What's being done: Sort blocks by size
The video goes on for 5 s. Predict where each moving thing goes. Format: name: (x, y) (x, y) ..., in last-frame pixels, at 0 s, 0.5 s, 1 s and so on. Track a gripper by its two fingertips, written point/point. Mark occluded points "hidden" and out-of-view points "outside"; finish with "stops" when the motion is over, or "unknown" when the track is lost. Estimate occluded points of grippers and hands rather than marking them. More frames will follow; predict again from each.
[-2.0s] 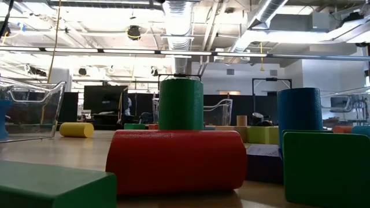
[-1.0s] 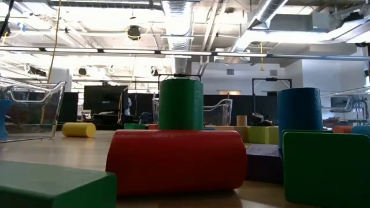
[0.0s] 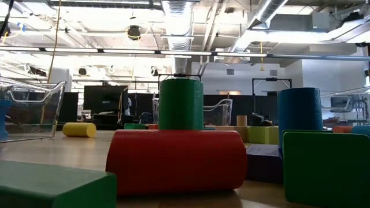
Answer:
yellow-green block: hidden hidden hidden hidden (365, 62) (365, 73) (366, 90) (365, 110) hidden hidden hidden
robot's left gripper: outside outside outside (110, 13)/outside (89, 32)/(41, 15) (96, 20)/outside (100, 6)/outside (100, 7)/outside (100, 6)/outside (108, 13)/outside (138, 85)/(139, 87)
robot's right gripper: outside outside outside outside (347, 38)/(344, 37) (362, 72)/(360, 67) (365, 95)/(365, 89) (363, 94)/(365, 91) (360, 93)/(364, 89) (346, 79)/(350, 77) (313, 52)/(314, 56)

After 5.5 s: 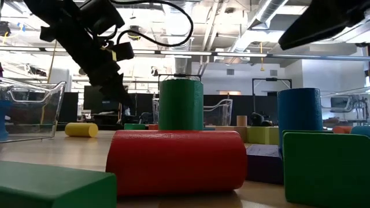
small green block: (135, 128) (135, 128) (138, 127) (139, 115) (141, 57) (132, 3) hidden hidden hidden hidden hidden
robot's left gripper: (130, 104)/(132, 106) (138, 125)/(140, 130) (140, 135)/(141, 138) (143, 120)/(143, 121) (138, 40)/(135, 38) outside outside outside outside outside outside
robot's right gripper: (278, 41)/(280, 46) (271, 39)/(273, 43) (272, 38)/(274, 43) (271, 37)/(273, 42) outside outside outside outside outside outside outside

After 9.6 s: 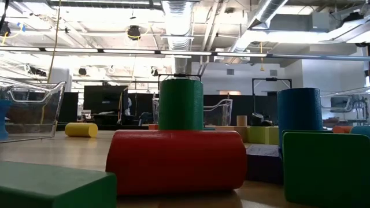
robot's left gripper: outside outside outside outside outside outside (12, 17)/outside outside outside outside outside
robot's right gripper: outside outside outside outside outside outside outside/(153, 1) outside/(162, 4) (166, 5)/(168, 13) (168, 6)/(170, 13) outside

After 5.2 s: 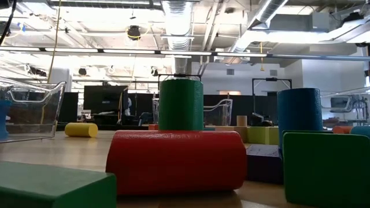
green arch block: (327, 168) (327, 168) (327, 168) (327, 168) (327, 168) (298, 162) (299, 160) (312, 159) (331, 158) (339, 158) (339, 158)
tall blue cylinder: (300, 130) (300, 130) (300, 130) (300, 130) (300, 130) (294, 129) (279, 129) (273, 129) stops
flat purple block: (266, 164) (266, 164) (266, 164) (266, 164) (266, 164) (254, 162) (235, 159) (228, 158) stops
robot's left gripper: outside outside outside outside (113, 8)/outside stops
robot's right gripper: outside outside outside outside outside/(369, 158) outside/(310, 175) outside/(309, 170) outside/(344, 181) outside/(360, 139) outside outside

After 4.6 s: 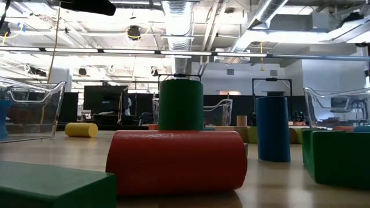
flat blue rectangular block: hidden hidden hidden (323, 107) (221, 52) (172, 3) (166, 1) hidden hidden hidden hidden
green arch block: (339, 158) (339, 158) (339, 158) (313, 157) stops
robot's left gripper: (113, 9)/outside (113, 8)/outside (113, 8)/outside (123, 6)/outside outside outside outside outside outside outside outside
robot's right gripper: outside outside outside outside (243, 67)/(230, 69) (184, 11)/(179, 19) outside/(161, 1) outside outside outside outside

